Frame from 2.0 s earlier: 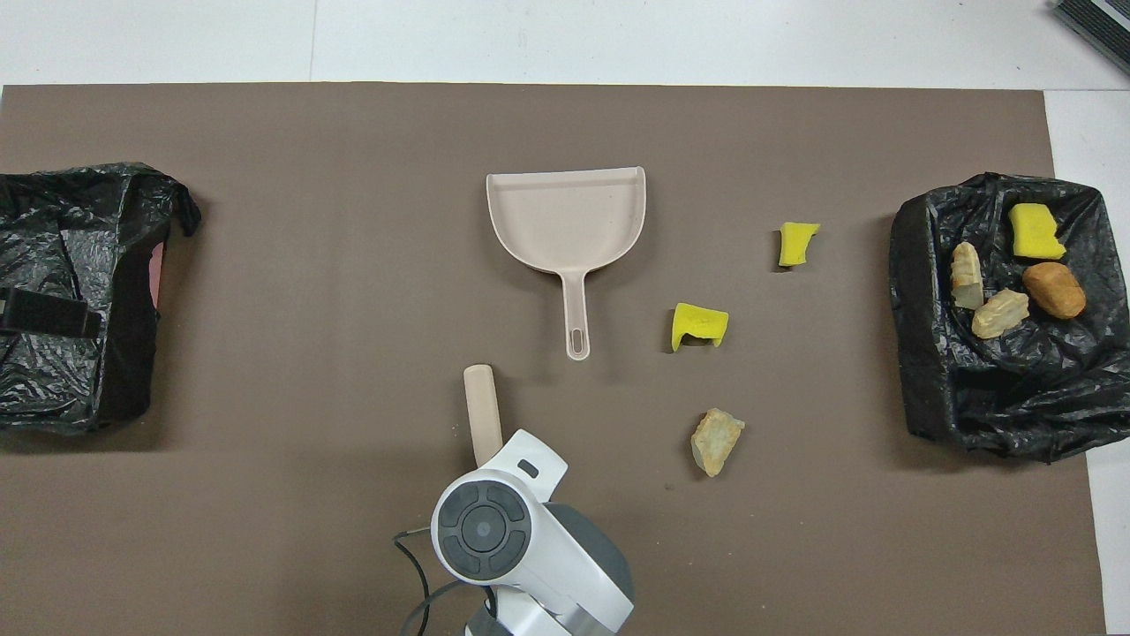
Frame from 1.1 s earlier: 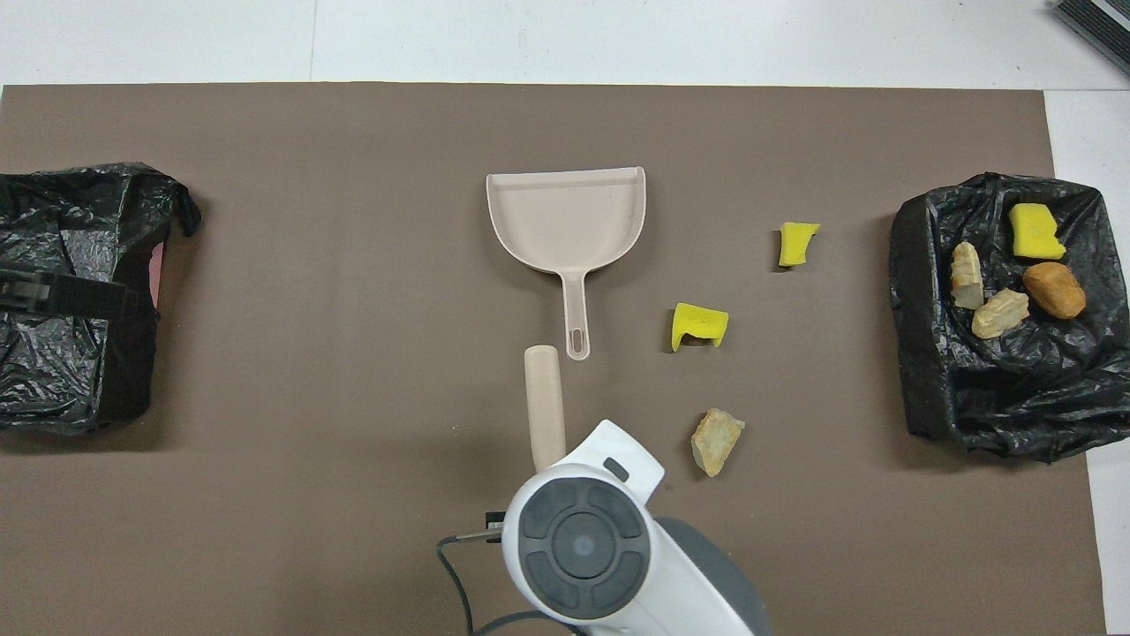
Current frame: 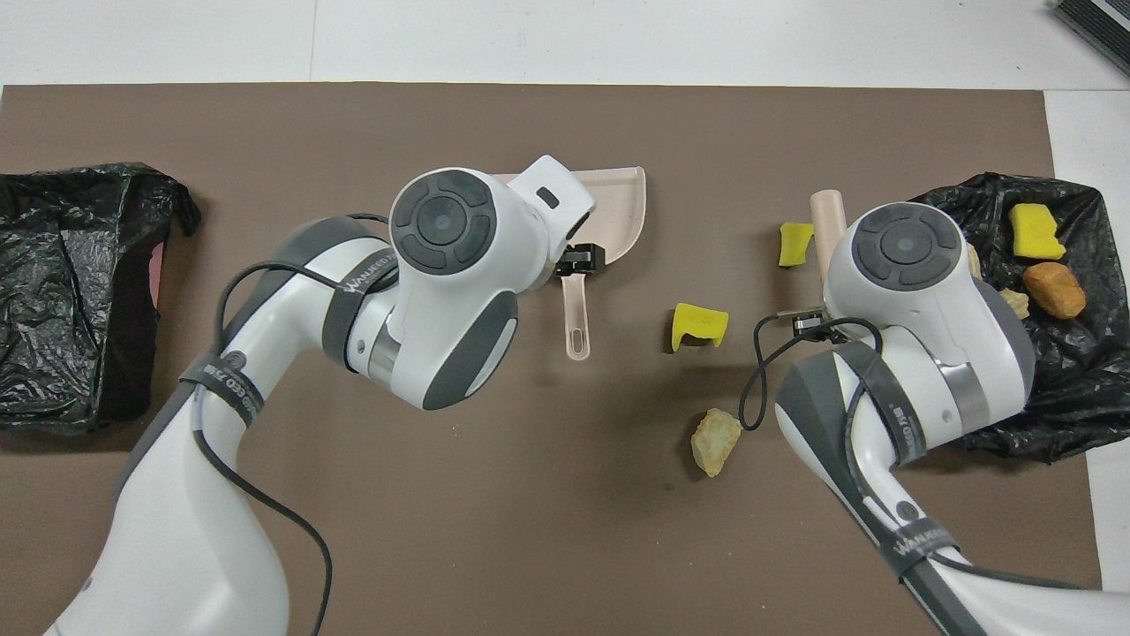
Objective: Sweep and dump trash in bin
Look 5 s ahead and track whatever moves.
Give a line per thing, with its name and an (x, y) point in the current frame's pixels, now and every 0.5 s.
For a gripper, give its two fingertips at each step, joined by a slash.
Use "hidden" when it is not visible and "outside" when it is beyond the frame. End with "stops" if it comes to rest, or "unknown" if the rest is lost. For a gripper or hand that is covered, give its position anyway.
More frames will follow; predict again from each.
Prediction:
beige dustpan: (569, 237) (569, 237) (569, 237) (569, 230) (533, 214) (490, 263) (482, 341) (484, 361) (489, 362) stops
beige hand brush: (840, 300) (858, 277) (807, 305) (757, 339) (815, 333) (801, 379) (772, 385) (708, 375) (648, 380) (614, 390) (736, 420)
small yellow sponge piece: (796, 244) (796, 244) (752, 285) (699, 327) (731, 292) (677, 302) (655, 304) (650, 304) (592, 310) (531, 323) (539, 327)
notched yellow sponge piece: (699, 325) (699, 325) (699, 325) (660, 345) (657, 346) (657, 347) (655, 350) (649, 350) (587, 355) (519, 367) (526, 371)
robot's left gripper: (579, 262)/(509, 263) (612, 321)/(547, 318) (606, 317)/(545, 315) (578, 310)/(556, 310) (506, 295)/(485, 286) (403, 316)/(391, 296) (383, 383)/(377, 361) (392, 400)/(387, 378) (395, 402)/(390, 380) (395, 402)/(390, 380) (404, 403)/(400, 380)
robot's right gripper: (852, 331)/(832, 333) (874, 301)/(855, 306) (827, 324)/(812, 334) (778, 358)/(765, 368) (838, 345)/(823, 355) (825, 408)/(806, 413) (793, 416)/(775, 419) (722, 405)/(704, 407) (638, 417)/(621, 420) (624, 427)/(606, 429) (717, 456)/(698, 451)

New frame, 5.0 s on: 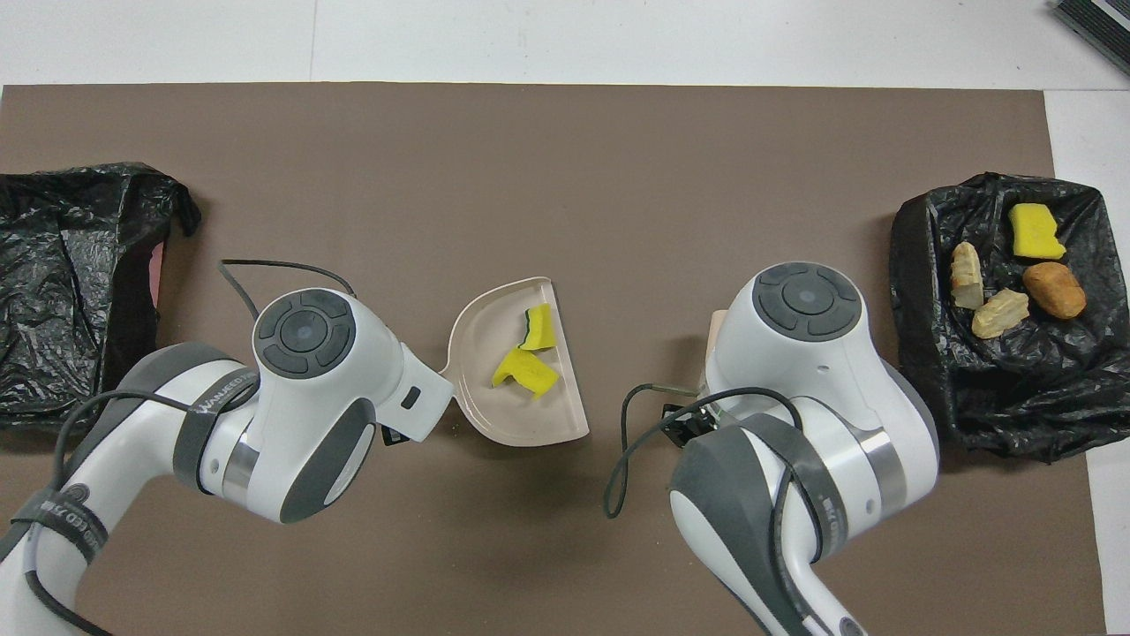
beige dustpan: (496, 367) (496, 374) (496, 375) (495, 376) (491, 376) (405, 336) (304, 288) (196, 247) (17, 257) (5, 274) hidden
beige hand brush: (736, 420) hidden (708, 465) (647, 414) (592, 416) (568, 449) (549, 486) (532, 521) (533, 535) stops
small yellow sponge piece: (539, 327) (539, 333) (539, 334) (537, 336) (523, 342) (430, 297) (324, 244) (228, 196) hidden hidden (4, 238)
notched yellow sponge piece: (526, 371) (526, 378) (526, 378) (525, 380) (491, 380) (404, 341) (310, 297) (204, 258) (4, 274) hidden hidden
tan bread chunk: hidden (715, 440) (697, 428) (632, 378) (550, 393) (460, 342) (369, 280) (264, 225) (35, 229) (14, 258) (81, 230)
robot's left gripper: (404, 402)/(399, 380) (404, 409)/(400, 387) (403, 410)/(399, 388) (402, 411)/(398, 389) (400, 412)/(395, 390) (386, 405)/(377, 384) (309, 372)/(294, 354) (119, 349)/(97, 334) outside outside outside
robot's right gripper: (717, 454)/(697, 450) (745, 518)/(727, 508) (706, 508)/(690, 499) (642, 448)/(625, 441) (599, 453)/(582, 456) (653, 436)/(635, 439) (592, 488)/(574, 490) (539, 564)/(520, 565) (557, 543)/(494, 544) (646, 423)/(567, 424) (838, 314)/(760, 329)

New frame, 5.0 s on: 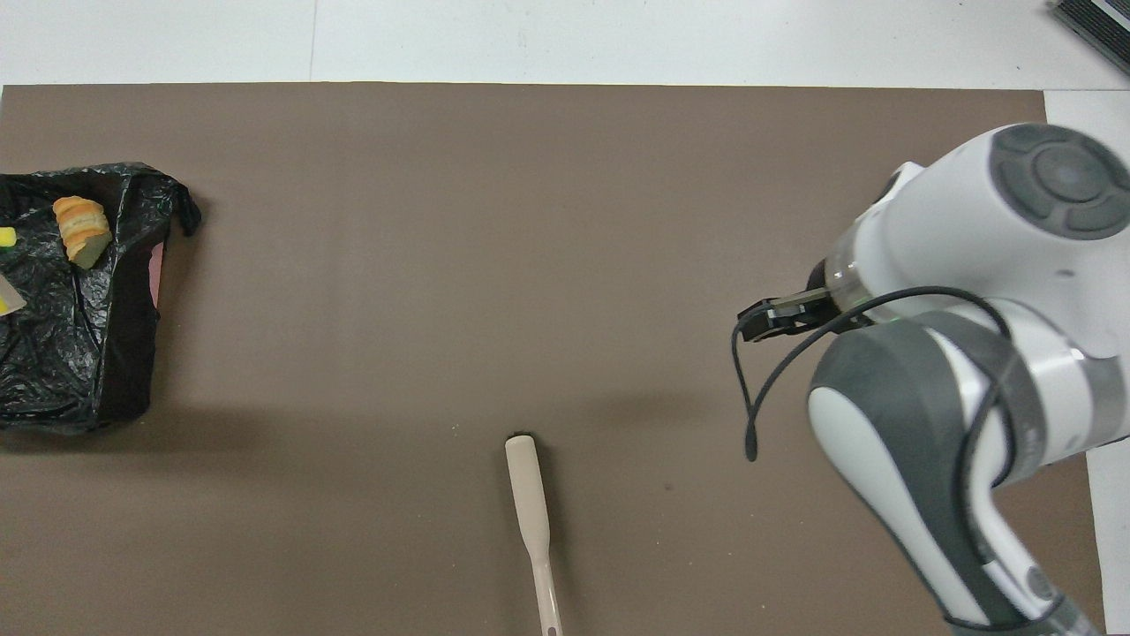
beige dustpan: hidden hidden hidden hidden hidden (67, 212) (253, 197) (447, 224) (513, 250) (531, 262) (534, 266)
small yellow sponge piece: (4, 237) (14, 267) (12, 268) (29, 263) (35, 260) hidden hidden (25, 253) stops
robot's left gripper: outside outside outside outside outside outside (238, 292)/(207, 283) (474, 313)/(448, 314) (527, 333)/(505, 334) (545, 342)/(522, 343) (555, 336)/(499, 339)
robot's right gripper: (832, 315)/(754, 330) (1012, 298)/(924, 306) (1083, 316)/(987, 321) (1074, 318)/(978, 324) stops

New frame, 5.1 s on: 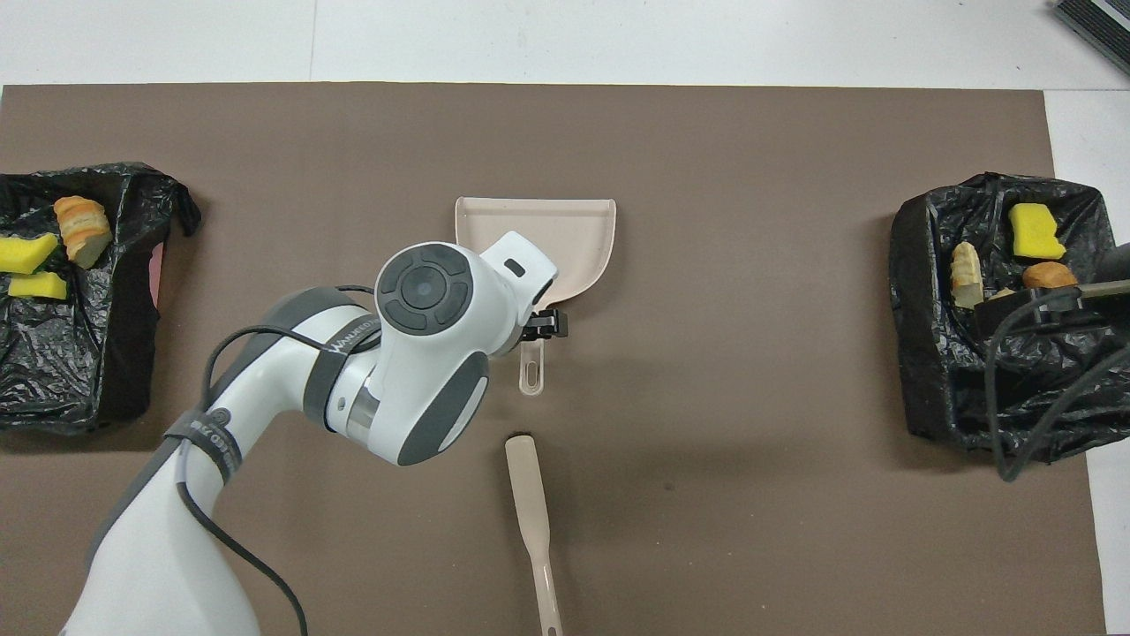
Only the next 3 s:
robot's left gripper: (545, 328)/(478, 333) (412, 312)/(338, 313) (271, 341)/(190, 338) (150, 344)/(66, 342) (84, 302)/outside (60, 321)/outside (92, 332)/outside

